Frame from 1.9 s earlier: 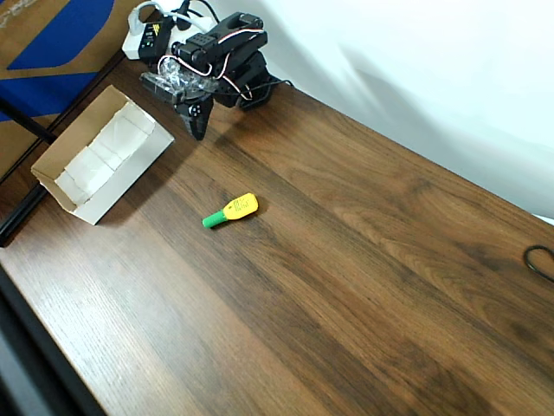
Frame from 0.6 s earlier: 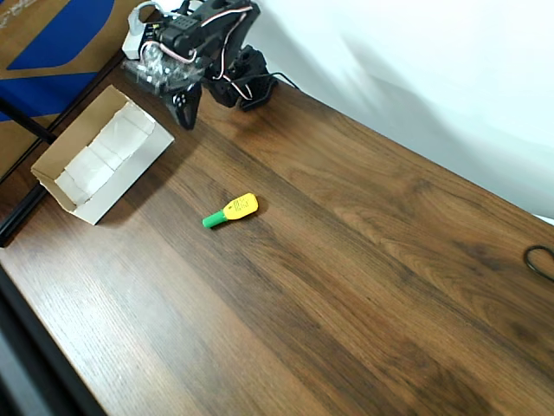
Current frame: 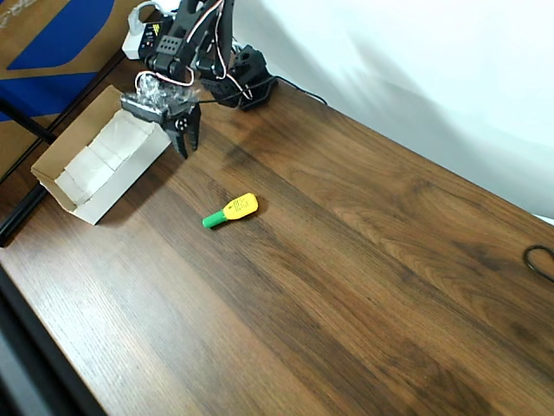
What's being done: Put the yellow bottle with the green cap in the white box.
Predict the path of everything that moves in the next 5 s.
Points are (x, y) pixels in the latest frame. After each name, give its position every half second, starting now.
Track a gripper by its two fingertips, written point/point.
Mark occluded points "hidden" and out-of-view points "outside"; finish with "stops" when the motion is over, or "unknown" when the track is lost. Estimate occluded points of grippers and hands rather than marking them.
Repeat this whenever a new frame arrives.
gripper: (154, 170)/(162, 173) (167, 197)/(180, 200) (185, 206)/(204, 207) (211, 218)/(230, 216) (213, 222)/(233, 219) (209, 232)/(234, 229) (205, 237)/(236, 235) (235, 235)/(267, 227) (233, 234)/(265, 227) (222, 231)/(255, 226) (225, 233)/(263, 225)

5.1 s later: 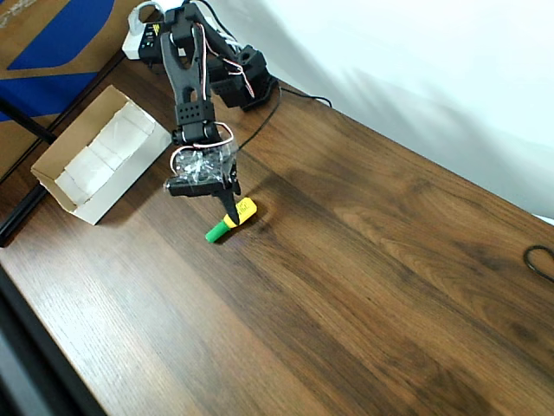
yellow bottle with green cap: (234, 218) (234, 218) (226, 211) (224, 213) (222, 214) (222, 214) (220, 215) (220, 215) (214, 216) (203, 214) (192, 211)
gripper: (226, 233)/(264, 226) (227, 233)/(264, 226) (221, 229)/(253, 224) (213, 228)/(245, 224) (210, 228)/(244, 224) (194, 222)/(227, 220) (209, 224)/(241, 220) (216, 227)/(247, 222) (208, 228)/(238, 226) (213, 230)/(244, 226) (184, 226)/(212, 228)

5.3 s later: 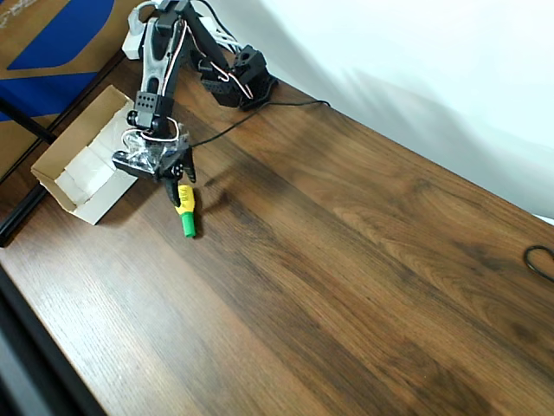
yellow bottle with green cap: (185, 209) (187, 208) (193, 206) (200, 204) (198, 204) (200, 216) (200, 216) (204, 217) (211, 216) (220, 214) (223, 214)
gripper: (160, 217)/(185, 224) (144, 209)/(168, 218) (166, 218)/(192, 224) (162, 217)/(188, 224) (163, 218)/(188, 224) (153, 226)/(179, 233) (153, 232)/(178, 240) (154, 233)/(180, 240) (181, 238)/(210, 240) (195, 236)/(224, 235) (184, 232)/(214, 233)

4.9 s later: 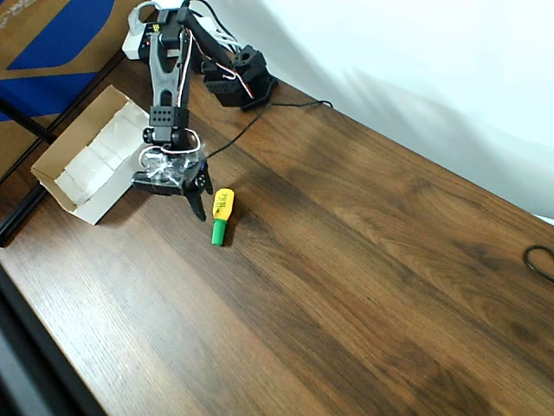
yellow bottle with green cap: (222, 214) (223, 214) (231, 215) (238, 214) (248, 207) (256, 198) (261, 192) stops
gripper: (187, 234)/(217, 234) (176, 232)/(205, 233) (195, 233)/(225, 232) (211, 237)/(242, 232) (222, 230)/(255, 222) (236, 222)/(266, 210) (231, 224)/(241, 221) (248, 215)/(271, 201) (260, 198)/(277, 179) (257, 184)/(271, 163) (257, 177)/(269, 153)

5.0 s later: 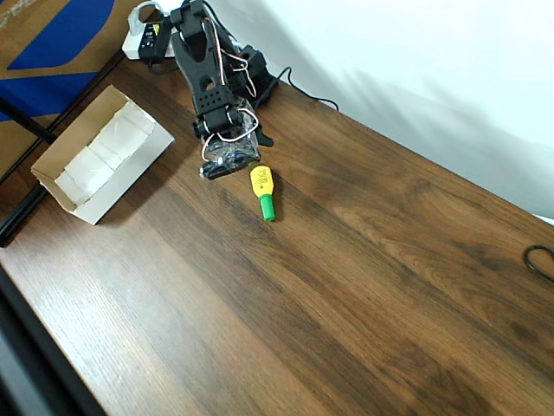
gripper: (257, 177)/(269, 153) (259, 183)/(277, 151) (238, 204)/(262, 172) (202, 234)/(240, 214) (229, 228)/(260, 201) (250, 221)/(275, 192) (248, 218)/(273, 187) (249, 216)/(274, 185) (249, 218)/(278, 188) (248, 213)/(275, 186) (250, 209)/(272, 184)

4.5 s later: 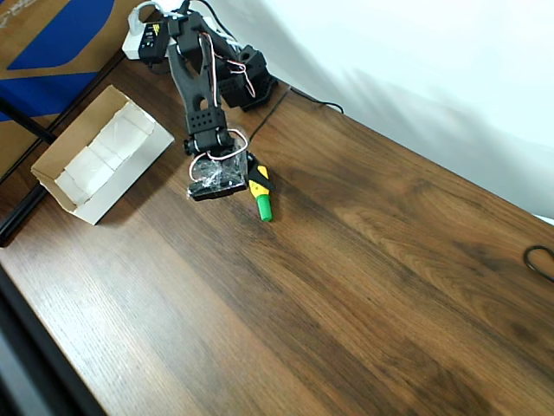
yellow bottle with green cap: (261, 192) (258, 193) (256, 194) (252, 195) (250, 197) stops
gripper: (248, 213)/(275, 186) (250, 209)/(272, 184) (243, 206)/(266, 183) (237, 207)/(262, 187) (224, 204)/(252, 188) (233, 206)/(258, 190) (242, 205)/(265, 188) (232, 205)/(256, 191) (217, 201)/(242, 189) (221, 206)/(245, 194) (210, 206)/(235, 194)

